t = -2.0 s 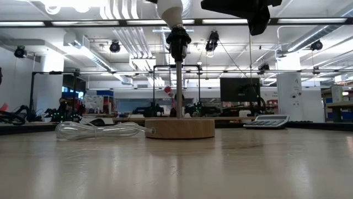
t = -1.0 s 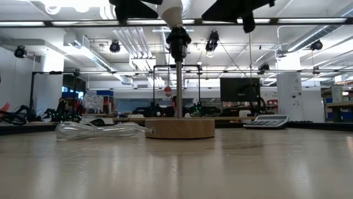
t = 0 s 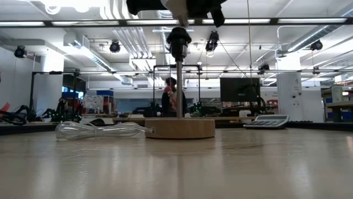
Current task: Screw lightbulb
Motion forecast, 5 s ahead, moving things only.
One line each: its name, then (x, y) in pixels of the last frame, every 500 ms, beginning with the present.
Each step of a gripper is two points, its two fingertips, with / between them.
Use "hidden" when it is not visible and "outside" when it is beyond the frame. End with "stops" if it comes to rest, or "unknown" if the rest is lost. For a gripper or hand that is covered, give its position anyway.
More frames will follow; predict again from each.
white light bulb: (176, 3) (167, 4) (171, 5) (175, 7) (176, 6) (175, 3) (173, 3) (174, 2) (176, 2) (176, 5) (176, 1)
robot's left gripper: (171, 9)/outside (164, 10)/outside (175, 7)/outside (173, 12)/(177, 2) (169, 11)/outside (166, 6)/outside (168, 13)/(169, 1) (169, 8)/outside (172, 9)/outside (168, 16)/(171, 1) (167, 7)/outside
robot's right gripper: (173, 15)/(173, 15) (176, 17)/(176, 17) (185, 14)/(185, 14) (207, 14)/(207, 14) (205, 19)/(205, 19) (204, 21)/(204, 21) (205, 20)/(205, 20) (204, 24)/(204, 24) (204, 32)/(204, 32) (206, 37)/(206, 37) (208, 41)/(208, 41)

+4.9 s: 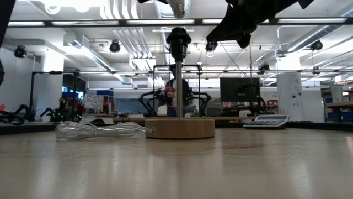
white light bulb: (175, 0) (177, 3) (178, 6) (178, 8) (181, 9) (187, 9) (185, 7) (185, 7) (183, 6) (183, 9) (183, 12)
robot's left gripper: (168, 3)/outside (168, 12)/outside (171, 15)/(174, 2) (170, 18)/(174, 4) (172, 20)/(177, 6) (172, 22)/(178, 4) (166, 19)/(171, 3) (160, 7)/outside (166, 6)/outside (165, 17)/(168, 12) (156, 18)/(159, 14)
robot's right gripper: (207, 40)/(207, 40) (213, 50)/(213, 50) (213, 51)/(213, 51) (213, 52)/(213, 52) (203, 33)/(203, 33) (202, 31)/(202, 31) (202, 31)/(202, 31) (202, 12)/(202, 12) (198, 6)/(198, 6) (197, 8)/(197, 8) (201, 23)/(201, 23)

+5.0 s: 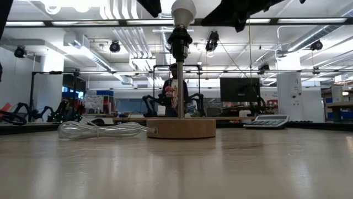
robot's left gripper: (156, 18)/(159, 14) (165, 12)/(168, 9) (169, 12)/(173, 8) (169, 19)/(172, 16) (161, 0)/outside (169, 6)/(173, 5) (161, 1)/outside (156, 16)/(166, 15) (160, 7)/(171, 6) (165, 10)/(166, 10) (166, 10)/(166, 10)
robot's right gripper: (201, 23)/(201, 23) (198, 15)/(198, 15) (198, 14)/(198, 14) (196, 10)/(196, 10) (200, 22)/(200, 22) (193, 17)/(193, 17) (196, 23)/(196, 23) (195, 23)/(195, 23) (194, 20)/(194, 20) (193, 15)/(193, 15) (191, 12)/(191, 12)

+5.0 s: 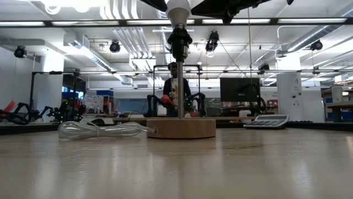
robot's left gripper: (166, 10)/(166, 10) (165, 13)/(165, 13) (163, 27)/(163, 27) (156, 10)/(156, 10) (164, 7)/(164, 7) (166, 5)/(166, 5) (166, 5)/(166, 5) (165, 1)/(165, 1) (162, 4)/(162, 4) (164, 6)/(164, 6) (165, 6)/(165, 6)
robot's right gripper: (191, 12)/(191, 12) (190, 11)/(190, 11) (192, 16)/(192, 16) (189, 12)/(189, 12) (182, 21)/(182, 21) (184, 21)/(184, 21) (185, 20)/(185, 20) (196, 33)/(196, 33) (192, 15)/(192, 15) (190, 12)/(190, 12) (190, 5)/(190, 5)

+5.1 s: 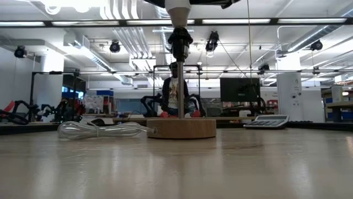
robot's left gripper: (165, 6)/(165, 6) (165, 10)/(165, 10) outside (165, 2)/(165, 2) (165, 5)/(166, 5) (164, 4)/(164, 4) outside (166, 6)/(166, 6) (167, 8)/(167, 8) (164, 1)/(164, 1) (166, 2)/(166, 2)
robot's right gripper: (190, 2)/(190, 2) (190, 3)/(190, 3) (197, 7)/(197, 7) (194, 8)/(194, 8) (192, 8)/(192, 8) (193, 5)/(193, 5) (194, 11)/(194, 11) (191, 13)/(191, 13) (191, 9)/(191, 9) (196, 12)/(196, 12) (191, 9)/(191, 9)

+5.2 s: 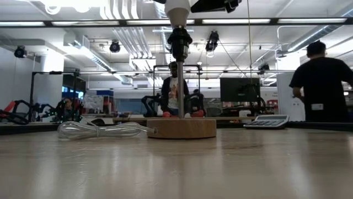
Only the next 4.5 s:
robot's left gripper: (166, 3)/(166, 3) (166, 7)/(166, 7) outside (165, 6)/(166, 6) (166, 1)/(166, 1) (167, 5)/(167, 5) (160, 7)/(160, 7) (165, 13)/(165, 13) (166, 12)/(166, 12) (166, 8)/(166, 8)
robot's right gripper: (191, 10)/(191, 10) (191, 5)/(191, 5) (196, 11)/(196, 11) (192, 6)/(192, 6) (195, 7)/(195, 7) (190, 11)/(190, 11) (197, 23)/(197, 23) (191, 17)/(191, 17) (192, 15)/(192, 15) (195, 20)/(195, 20)

